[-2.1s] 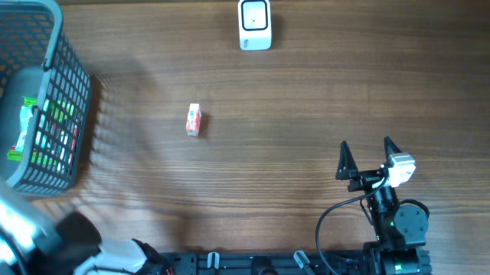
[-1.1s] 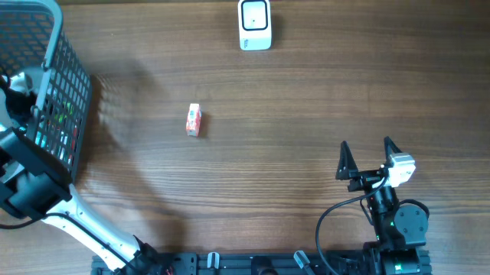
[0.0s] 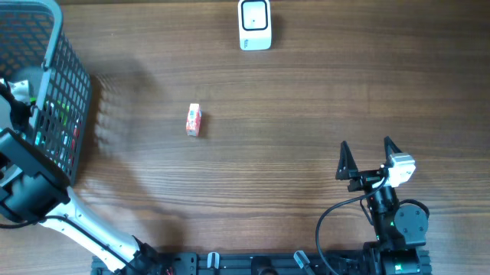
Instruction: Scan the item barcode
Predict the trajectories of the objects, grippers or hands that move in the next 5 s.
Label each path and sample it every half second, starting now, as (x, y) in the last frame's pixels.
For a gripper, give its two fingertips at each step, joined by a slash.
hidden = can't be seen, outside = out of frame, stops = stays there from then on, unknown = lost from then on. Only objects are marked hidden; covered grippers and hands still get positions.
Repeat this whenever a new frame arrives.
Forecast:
green snack bag: (42, 132) (40, 130) hidden (96, 87) (166, 126) (201, 134) (231, 138) (242, 139) stops
light teal packet: (31, 128) (31, 126) hidden hidden (170, 122) hidden hidden (238, 117) (246, 115) (247, 118) (248, 121)
robot's left gripper: (25, 132)/(61, 122) (44, 124)/(46, 123) outside (109, 75)/(114, 74) (174, 124)/(178, 122) (214, 111)/(218, 110) (226, 127)/(249, 121) (234, 120)/(253, 118) (248, 104)/(248, 104) (244, 124)/(253, 124) (243, 122)/(244, 122)

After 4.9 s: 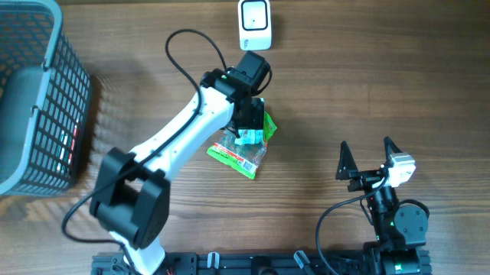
small dark green box: (63, 150) (63, 150) (63, 150) (63, 150) (61, 151) (59, 152) (51, 148) (31, 136) (12, 124) hidden (153, 101)
robot's left gripper: (232, 122)/(256, 122) (238, 141)/(238, 141) (61, 36)/(108, 13) (7, 147)/(38, 116) (45, 154)/(74, 131) (41, 163)/(70, 141) (15, 154)/(41, 125) (48, 161)/(63, 144) (16, 126)/(19, 123) outside (147, 77)/(153, 75)

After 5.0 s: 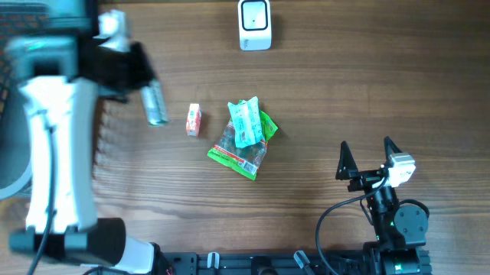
small dark green box: (153, 101) (213, 121) stops
robot's left gripper: (147, 77)/(153, 75) (214, 100)/(219, 100) (214, 101)/(219, 101) (206, 106)/(226, 107) (183, 47)/(213, 47) outside/(9, 81) (40, 152)/(57, 115) (69, 166)/(80, 132) (78, 150)/(79, 144) (33, 137)/(37, 112) (61, 149)/(83, 120)

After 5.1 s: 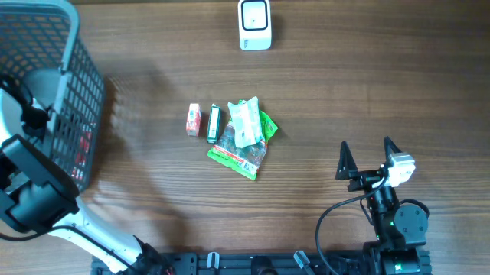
red stick sachet: (82, 154) (76, 156) (62, 159) (57, 165) (26, 101) (86, 106) (168, 139) stops
robot's left gripper: (63, 152)/(88, 124) (71, 145)/(81, 135) (31, 157)/(50, 133) (56, 162)/(58, 159) outside (144, 82)/(144, 82) (152, 125)/(171, 120) (75, 67)/(75, 67) (62, 71)/(93, 49) (85, 78)/(121, 52) (85, 78)/(121, 52)

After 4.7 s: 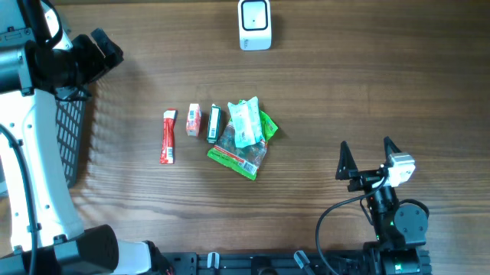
light teal packet: (246, 122) (246, 122) (246, 122) (246, 122) (256, 111) (290, 117) (308, 126) (308, 126) (307, 125) (305, 124) (303, 123)
robot's right gripper: (344, 142)/(384, 138) (339, 144)/(379, 134) (321, 95)/(337, 93) (255, 119)/(265, 116) (258, 124)/(259, 124) (311, 110)/(312, 110) (312, 115)/(312, 115) (301, 146)/(302, 146) (300, 130)/(301, 130) (305, 145)/(305, 145) (298, 145)/(299, 145)

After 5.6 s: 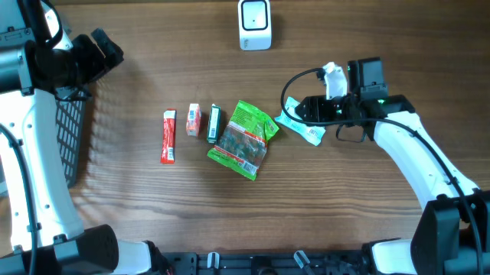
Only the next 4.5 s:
light teal packet: (301, 121) (302, 122) (301, 123) (301, 124) (300, 125) (320, 101) (327, 72) (295, 23) hidden (251, 8)
robot's right gripper: (298, 109)/(318, 106) (299, 115)/(321, 107) (299, 133)/(319, 128) (299, 120)/(316, 116) (301, 121)/(302, 120) (324, 94)/(325, 94) (333, 79)/(334, 78) outside outside outside

